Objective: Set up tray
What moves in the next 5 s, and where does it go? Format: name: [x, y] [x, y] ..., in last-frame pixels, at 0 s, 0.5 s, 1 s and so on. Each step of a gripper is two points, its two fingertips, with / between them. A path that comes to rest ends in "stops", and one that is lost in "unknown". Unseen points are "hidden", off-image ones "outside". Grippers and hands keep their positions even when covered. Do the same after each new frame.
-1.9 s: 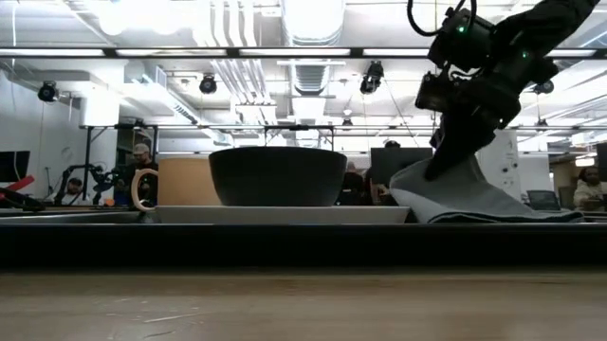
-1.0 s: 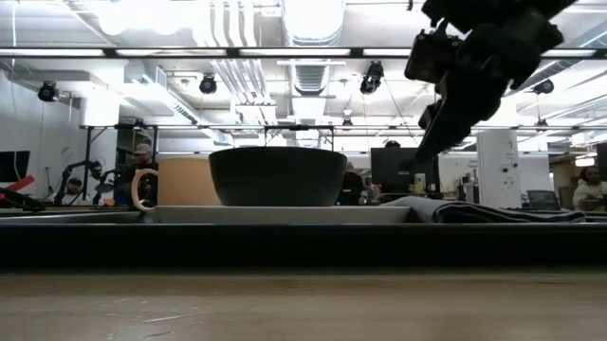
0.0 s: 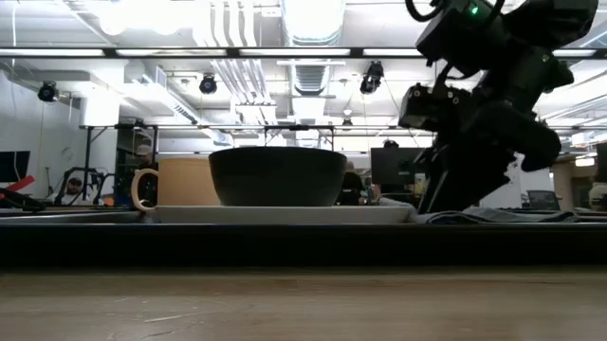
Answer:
black bowl: [278, 177] [266, 177] stops
white plate: [283, 216] [268, 216] stops
robot's left gripper: outside outside outside [72, 42]/[83, 32] outside/[11, 58] outside outside outside outside outside outside
robot's right gripper: [426, 231]/[419, 230] [426, 210]/[418, 212] [420, 109]/[412, 121] [420, 70]/[413, 84] [437, 100]/[427, 110] [450, 99]/[436, 111] [467, 70]/[444, 93] [461, 74]/[439, 97] [455, 64]/[433, 89] [455, 64]/[434, 89] [457, 75]/[440, 93]

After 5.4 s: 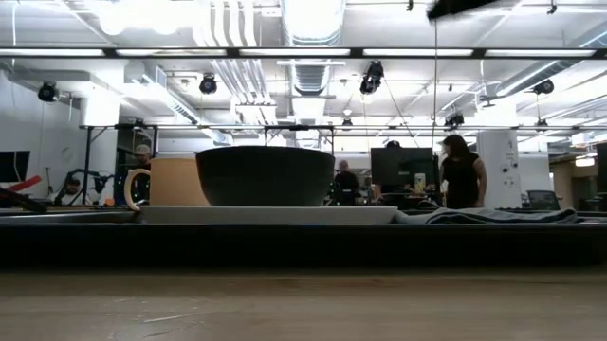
robot's right gripper: [447, 18]/[428, 22] outside outside outside outside outside outside outside outside outside outside

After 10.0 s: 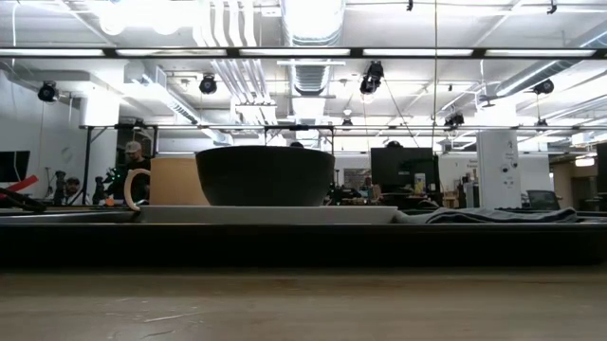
gray striped cloth napkin: [484, 218] [484, 218] [484, 218] [484, 218] [484, 218] [484, 218] [490, 219] [495, 219] stops
spoon with teal handle: hidden hidden [405, 5] [483, 21] [482, 97] [471, 172] [480, 199] [486, 215] stops
robot's right gripper: outside outside outside outside [447, 86]/[447, 86] [446, 158]/[446, 159] [442, 203]/[442, 204] [450, 211]/[452, 214] [441, 176]/[445, 186] [444, 105]/[446, 127] [457, 69]/[453, 99]

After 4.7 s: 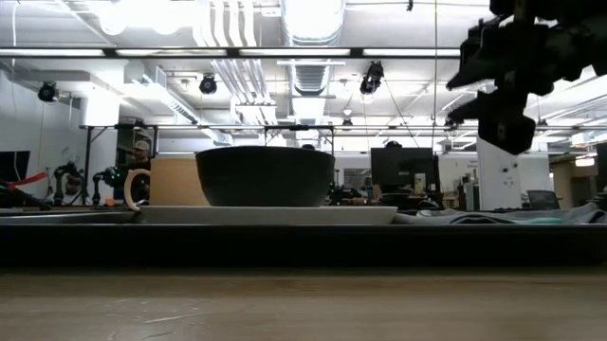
gray striped cloth napkin: [496, 219] [496, 219] [496, 219] [501, 219] [517, 219] stops
black bowl: [266, 177] [266, 177] [266, 177] [273, 177] [293, 177] stops
white plate: [268, 216] [268, 216] [268, 216] [277, 216] [302, 216] [307, 216] stops
tan mug: [177, 192] [177, 192] [177, 192] [180, 192] [189, 192] stops
black tray: [294, 241] [294, 241] [294, 241] [301, 241] [319, 241] stops
spoon with teal handle: [487, 219] [487, 219] [487, 219] [495, 219] [515, 219] stops
knife with teal handle: hidden hidden hidden hidden hidden hidden [110, 36] [258, 13] [309, 5] [313, 6] [318, 8]
robot's left gripper: outside outside outside outside outside outside [134, 34]/[136, 32] [254, 1]/[257, 0] outside stops
robot's right gripper: [448, 93]/[448, 118] [460, 56]/[453, 89] [460, 42]/[449, 79] [459, 37]/[448, 74] [463, 7]/[449, 46] [465, 5]/[451, 45] outside/[424, 8] outside/[398, 8] outside outside outside/[338, 2]

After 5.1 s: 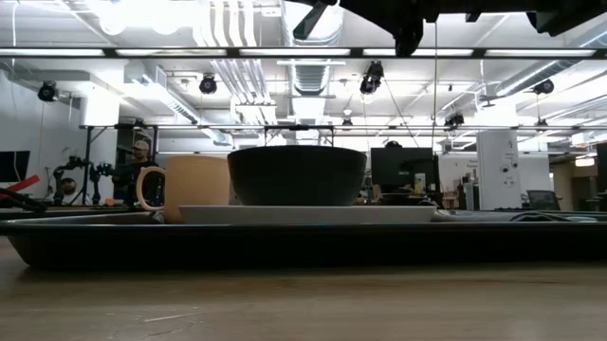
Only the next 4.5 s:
gray striped cloth napkin: [520, 219] [520, 219] [520, 219] [520, 219] [518, 219] [509, 219] [497, 219] stops
black bowl: [297, 177] [297, 177] [297, 177] [297, 177] [295, 177] [283, 177] [269, 176] stops
white plate: [307, 216] [307, 216] [307, 216] [307, 216] [306, 216] [292, 216] [275, 216] stops
tan mug: [192, 192] [192, 192] [192, 192] [192, 192] [190, 192] [181, 192] [169, 191] stops
black tray: [322, 241] [322, 241] [322, 241] [322, 241] [320, 241] [310, 241] [298, 241] stops
spoon with teal handle: [519, 219] [519, 219] [519, 219] [519, 219] [517, 219] [504, 219] [489, 219] stops
knife with teal handle: [319, 9] [340, 15] [434, 40] [505, 116] [504, 172] [494, 190] [485, 199] [486, 206] [489, 212] [493, 218]
robot's left gripper: outside outside [285, 1]/outside outside outside outside stops
robot's right gripper: outside/[338, 2] outside [407, 33]/[407, 34] [489, 118]/[489, 119] [481, 178]/[481, 179] [454, 195]/[455, 196] [455, 206]/[457, 210] [441, 179]/[443, 184] [455, 197]/[457, 201] [463, 193]/[469, 207]

